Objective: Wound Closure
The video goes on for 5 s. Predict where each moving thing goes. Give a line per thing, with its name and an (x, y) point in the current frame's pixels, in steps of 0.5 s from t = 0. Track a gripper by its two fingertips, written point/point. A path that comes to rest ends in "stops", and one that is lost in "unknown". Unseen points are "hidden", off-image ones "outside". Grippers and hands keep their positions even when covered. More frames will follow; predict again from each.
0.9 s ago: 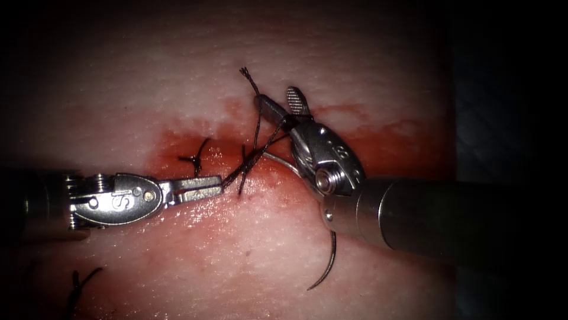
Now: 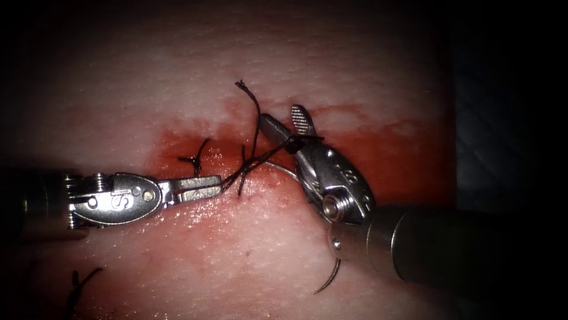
curved suture needle: (319, 220) (319, 220) (319, 220) (319, 220) (319, 220) (319, 221) (287, 224) (191, 196) (202, 187) (208, 183) (209, 183)
black suture thread: (262, 148) (259, 146) (257, 144) (253, 140) (253, 134) (254, 147) (245, 136) (265, 121) (265, 128) stops
left gripper: (221, 180)/(222, 189) (221, 180)/(222, 189) (221, 180)/(222, 189) (221, 180)/(222, 189) (221, 180)/(222, 189) (222, 140)/(224, 150) (246, 83)/(249, 93) (289, 46)/(291, 55) (300, 30)/(302, 40) (304, 25)/(307, 34) (297, 24)/(299, 34)
right gripper: (262, 116)/(296, 105) (251, 117)/(288, 103) (240, 117)/(280, 101) (226, 110)/(269, 92) (239, 91)/(248, 87) (243, 116)/(253, 111) (242, 157)/(249, 153) (230, 197)/(239, 192) (221, 233)/(231, 228) (214, 243)/(225, 237) (212, 242)/(223, 237)

